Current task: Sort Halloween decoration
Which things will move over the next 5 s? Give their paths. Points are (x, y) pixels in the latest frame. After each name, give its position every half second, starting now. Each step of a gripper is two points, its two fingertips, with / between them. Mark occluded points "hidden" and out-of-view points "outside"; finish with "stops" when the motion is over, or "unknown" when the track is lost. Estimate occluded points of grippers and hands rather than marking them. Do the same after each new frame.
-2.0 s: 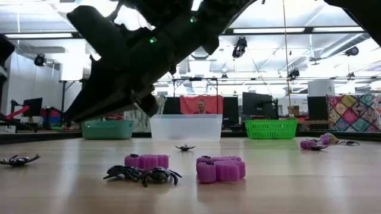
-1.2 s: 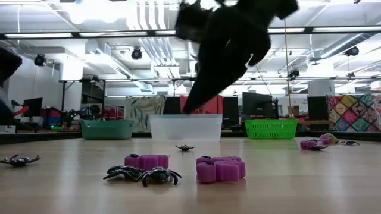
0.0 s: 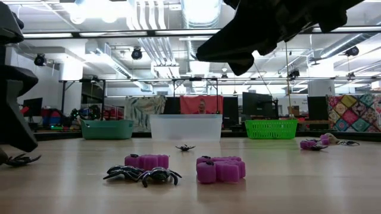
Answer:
black plastic spider: (21, 160) (23, 160) (28, 158) (54, 132) (93, 91) (133, 49) (176, 54) (220, 71) hidden hidden hidden
robot's left gripper: (32, 147)/(4, 160) (33, 158)/(13, 171) (37, 153)/(22, 162) (50, 148)/(40, 155) (68, 98)/(62, 100) (125, 45)/(124, 44) (194, 40)/(196, 40) (227, 66)/(231, 65) (239, 79)/(243, 77) (248, 91)/(253, 88) (254, 93)/(262, 90)
robot's right gripper: (199, 54)/(198, 56) (201, 56)/(200, 59) (204, 68)/(203, 72) (204, 53)/(203, 57) (203, 55)/(202, 59) (251, 68)/(249, 70) (249, 40)/(248, 41) (253, 41)/(252, 42) (252, 38)/(251, 39) (252, 38)/(251, 39) (252, 29)/(251, 31)

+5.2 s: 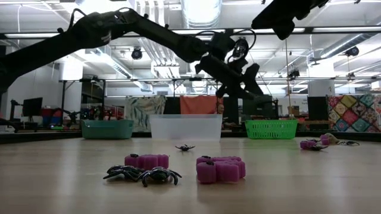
robot's left gripper: (252, 94)/(261, 90) (238, 60)/(246, 55) (219, 38)/(225, 30) (191, 2)/outside (165, 16)/outside (149, 78)/(144, 70) (157, 124)/(156, 125) (173, 137)/(173, 137) (178, 148)/(178, 148) stops
robot's right gripper: (252, 25)/(252, 27) (262, 14)/(261, 18) (269, 12)/(268, 15) (265, 55)/(265, 58) (298, 95)/(298, 96) (269, 119)/(268, 119) (210, 118)/(209, 118) (198, 137)/(196, 136) (193, 142)/(193, 141) (183, 151)/(185, 152) (187, 136)/(188, 138)

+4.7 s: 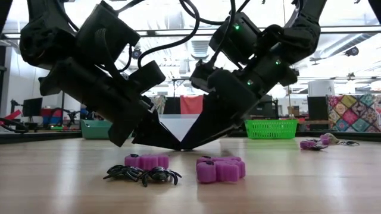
black plastic spider: (185, 148) (185, 148) (185, 148) (185, 147) (186, 147) (187, 146) (188, 145) (199, 125) (218, 100) (247, 113) hidden
robot's left gripper: (177, 149)/(177, 149) (175, 139)/(175, 139) (179, 135)/(179, 135) (179, 148)/(179, 148) (178, 149)/(178, 149) (181, 146)/(181, 146) (182, 145)/(182, 145) (173, 132)/(173, 132) (142, 104)/(142, 104) (137, 102)/(137, 102) (139, 109)/(139, 109)
robot's right gripper: (184, 148)/(186, 150) (194, 133)/(197, 138) (191, 128)/(198, 138) (190, 129)/(197, 138) (187, 141)/(195, 150) (185, 139)/(189, 144) (186, 141)/(186, 141) (189, 129)/(189, 129) (220, 89)/(220, 89) (262, 111)/(262, 111) (259, 115)/(262, 115)

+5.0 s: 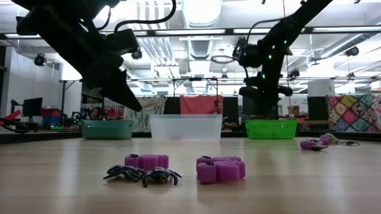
purple bat-shaped decoration: (308, 145) (308, 145) (308, 145) (308, 145) (308, 145) (302, 145) (263, 125) (216, 99) (193, 88) (211, 119) hidden
robot's left gripper: (139, 109)/(139, 109) (144, 105)/(144, 105) (147, 102)/(147, 102) (146, 103)/(146, 103) (146, 103)/(146, 103) (147, 102)/(147, 102) (148, 101)/(148, 101) (140, 52)/(140, 52) (131, 25)/(131, 25) (130, 30)/(130, 30) (131, 33)/(131, 33)
robot's right gripper: (259, 115)/(262, 115) (238, 88)/(241, 89) (266, 89)/(264, 90) (315, 113)/(307, 114) (320, 142)/(311, 141) (311, 147)/(303, 146) (300, 145)/(300, 144) (229, 110)/(229, 110) (196, 92)/(196, 92) (208, 122)/(208, 121) (204, 124)/(206, 124)

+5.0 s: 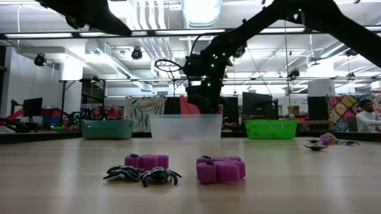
small beige skull: (330, 139) (330, 139) (330, 139) (330, 139) (330, 139) (330, 139) (330, 139) (332, 139) (333, 139) (328, 133) (289, 104)
robot's left gripper: (131, 33)/(131, 33) (133, 38)/(133, 38) (133, 41)/(133, 41) (135, 37)/(135, 37) (135, 37)/(135, 37) (138, 48)/(138, 48) (150, 41)/(150, 41) (149, 42)/(149, 42) (149, 42)/(149, 42) (149, 40)/(149, 40) (136, 12)/(136, 12)
robot's right gripper: (204, 124)/(206, 124) (204, 104)/(207, 104) (220, 72)/(221, 74) (262, 80)/(263, 82) (317, 114)/(319, 113) (317, 123)/(322, 121) (330, 134)/(336, 130) (326, 137)/(332, 134) (334, 142)/(337, 141) (332, 138)/(334, 137) (297, 104)/(298, 104)

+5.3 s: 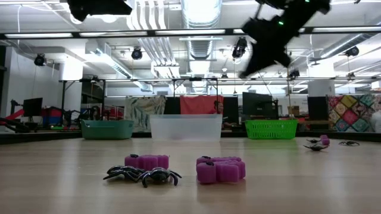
small beige skull: (243, 75) (176, 64) (140, 83) (131, 100) hidden hidden hidden hidden hidden hidden hidden
robot's left gripper: (131, 12)/(131, 12) outside outside outside outside (122, 10)/(122, 10) (134, 33)/(134, 33) (150, 51)/(150, 51) (141, 101)/(139, 102) (143, 119)/(135, 128) (156, 137)/(151, 147)
robot's right gripper: (244, 75)/(245, 75) (177, 61)/(178, 61) (136, 80)/(138, 81) (133, 94)/(134, 95) (131, 73)/(132, 73) (133, 52)/(133, 52) (178, 43)/(178, 43) (247, 59)/(247, 59) (266, 67)/(266, 67) (294, 44)/(294, 44) (294, 58)/(294, 58)

